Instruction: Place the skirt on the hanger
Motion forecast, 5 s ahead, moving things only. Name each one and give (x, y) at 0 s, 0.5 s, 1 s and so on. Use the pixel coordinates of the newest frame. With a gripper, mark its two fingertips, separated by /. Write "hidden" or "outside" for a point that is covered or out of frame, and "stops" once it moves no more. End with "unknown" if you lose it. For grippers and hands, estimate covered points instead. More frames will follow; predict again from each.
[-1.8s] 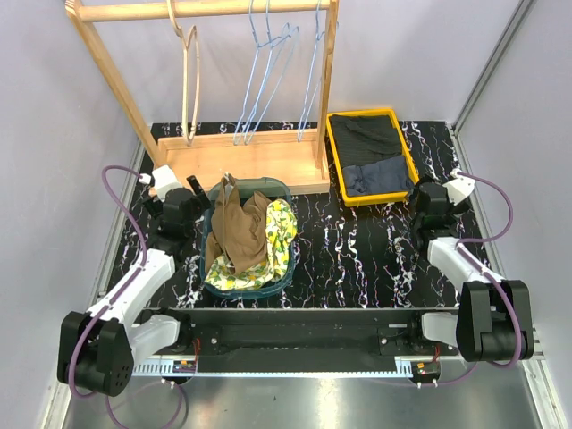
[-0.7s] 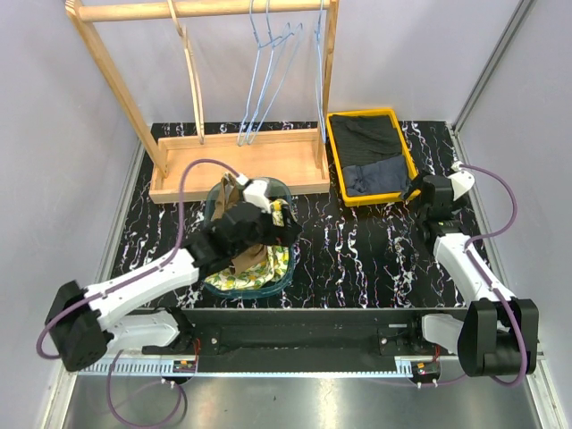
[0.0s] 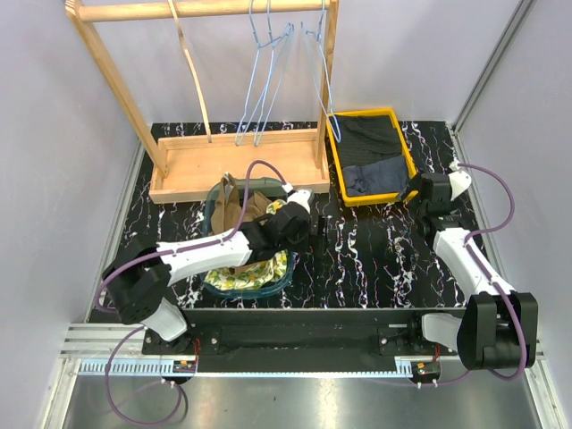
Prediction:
brown skirt: (239, 227) (195, 231) (150, 233) (149, 234) (149, 234) (149, 234) (143, 227) (133, 214) (156, 210) (193, 210) (246, 221)
teal plastic basket: (248, 238) (205, 240) (159, 245) (153, 246) stops
lemon-print garment: (254, 251) (210, 255) (165, 255) (159, 255) (159, 255) (159, 255) (159, 255) (158, 256) (155, 256) stops
robot's left gripper: (298, 239)/(327, 244) (255, 232)/(284, 228) (207, 240)/(236, 232) (158, 202)/(190, 189) (109, 251)/(134, 226) (124, 256)/(136, 241) (116, 227)/(116, 227) (107, 172)/(107, 172) (86, 115)/(86, 115) (157, 136)/(157, 136) (234, 148)/(234, 148)
robot's right gripper: (407, 193)/(431, 211) (404, 194)/(427, 212) (404, 193)/(427, 211) (400, 191)/(423, 208) (397, 190)/(420, 207) (397, 188)/(420, 204) (397, 188)/(421, 205) (397, 184)/(420, 201) (395, 181)/(418, 198) (396, 172)/(421, 189) (388, 162)/(415, 175)

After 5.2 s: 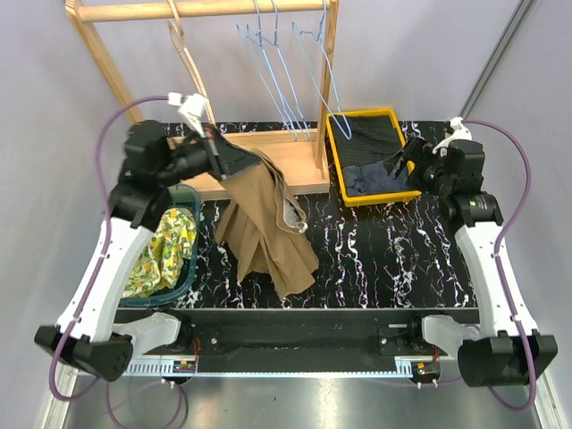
brown skirt: (265, 223) (283, 237) (284, 238) (282, 235) (278, 229) (278, 228) (286, 239) stops
robot's left gripper: (260, 157)/(260, 157) (273, 194)/(273, 194) (266, 205)/(266, 205) (257, 211)/(257, 211) (246, 189)/(246, 189) (245, 169)/(245, 169) (269, 232)/(269, 232) (256, 245)/(267, 247) (247, 222)/(268, 228) (264, 227)/(276, 230) (271, 256)/(271, 256)
robot's right gripper: (384, 164)/(411, 174) (321, 200)/(345, 193) (286, 246)/(309, 229) (307, 231)/(308, 230) (313, 185)/(313, 185) (321, 173)/(321, 173) (334, 230)/(334, 230) (332, 237)/(332, 237) (323, 240)/(342, 236) (320, 226)/(339, 221) (317, 259)/(317, 259)

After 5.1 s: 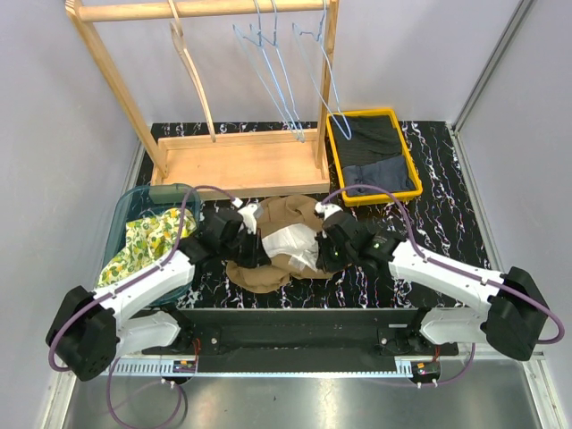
blue wire hanger: (268, 73) (266, 73) (265, 73) (266, 73) (266, 73) (262, 73) (251, 73) (242, 72) (226, 83) (230, 147) (233, 190)
robot's left gripper: (270, 262)/(270, 262) (268, 271)/(268, 271) (263, 232)/(277, 237) (232, 123)/(269, 128) (251, 84)/(287, 82) (239, 72)/(271, 67) (246, 68)/(251, 68) (245, 65)/(245, 65) (228, 68)/(228, 68) (226, 160)/(226, 160) (229, 229)/(230, 229)
robot's right gripper: (318, 265)/(318, 265) (325, 270)/(325, 270) (309, 253)/(327, 248) (310, 244)/(331, 238) (311, 246)/(331, 240) (311, 246)/(331, 240) (311, 245)/(331, 241) (311, 245)/(331, 240) (312, 242)/(333, 238) (308, 256)/(320, 251) (301, 284)/(302, 283)

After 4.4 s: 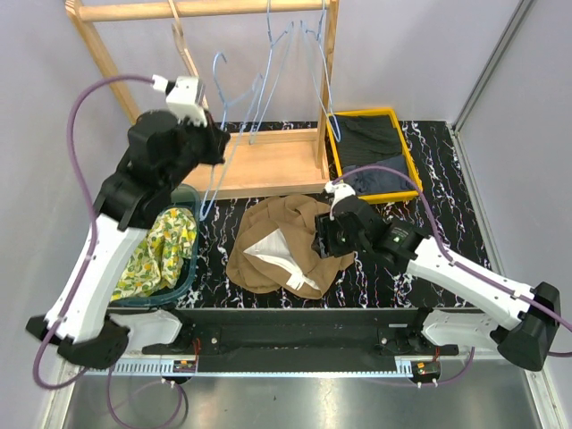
blue wire hanger: (229, 134) (232, 177) (234, 220) (238, 259) (245, 279) (247, 280) (246, 277) (246, 277) (248, 278) (250, 278) (254, 275)
robot's left gripper: (228, 133)/(228, 133) (229, 213)/(229, 213) (227, 241)/(227, 241) (231, 262)/(231, 262) (241, 278)/(241, 278) (242, 280)/(242, 280) (240, 276)/(240, 276) (238, 277)/(239, 277) (241, 278)/(241, 278) (244, 278)/(244, 278) (247, 275)/(247, 275)
robot's right gripper: (313, 247)/(327, 243) (294, 282)/(297, 280) (316, 269)/(317, 268) (333, 260)/(340, 260) (333, 265)/(343, 264) (314, 271)/(324, 266) (307, 272)/(313, 268) (321, 262)/(326, 259) (323, 260)/(323, 260) (321, 255)/(321, 255) (325, 259)/(325, 259)

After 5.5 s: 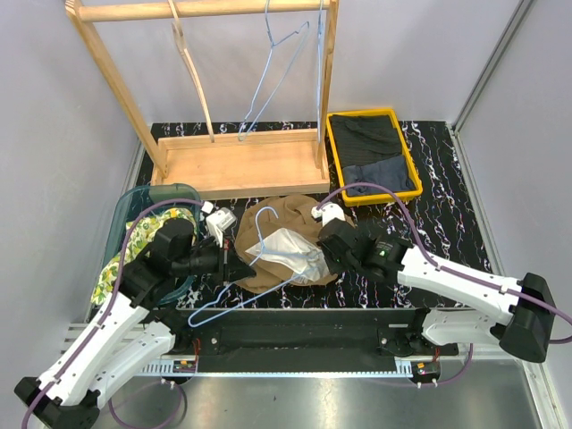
blue wire hanger: (259, 272) (263, 269) (267, 267) (269, 266) (269, 266) (271, 266) (275, 262) (282, 254) (283, 258) (284, 265) (288, 260)
robot's left gripper: (256, 272)/(256, 272) (259, 270)/(259, 270) (264, 268)/(264, 268) (266, 267)/(266, 267) (265, 268)/(265, 268) (265, 269)/(265, 269) (270, 264)/(270, 264) (282, 247)/(282, 247) (276, 258)/(276, 259) (275, 263)/(275, 263) (272, 251)/(277, 261)
robot's right gripper: (328, 259)/(328, 259) (330, 254)/(330, 254) (331, 253)/(331, 253) (347, 246)/(347, 246) (344, 247)/(344, 247) (332, 247)/(332, 247) (333, 254)/(333, 254) (307, 236)/(333, 219) (288, 254)/(300, 227) (284, 259)/(286, 248) (283, 245)/(283, 245)

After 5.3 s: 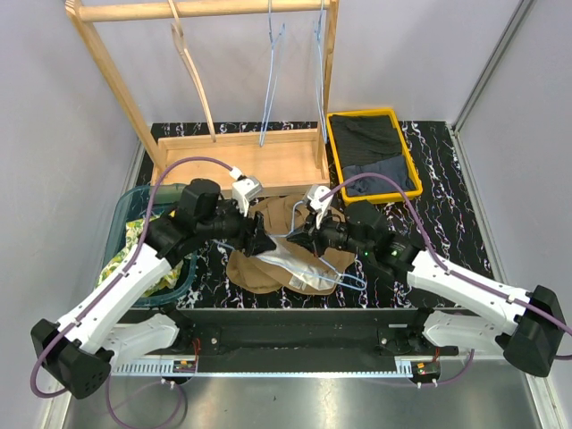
blue wire hanger: (291, 252) (306, 244) (310, 248) (312, 249) (313, 250) (315, 255) (314, 263) stops
robot's left gripper: (264, 233)/(276, 246) (247, 235)/(257, 239) (255, 247)/(264, 249) (256, 253)/(260, 254) (250, 243)/(250, 243) (242, 236)/(242, 236) (237, 237)/(237, 237) stops
robot's right gripper: (289, 235)/(289, 235) (305, 225)/(305, 225) (310, 229)/(310, 229) (311, 230)/(311, 230) (311, 231)/(311, 231) (315, 235)/(315, 235) (310, 249)/(310, 249) stops

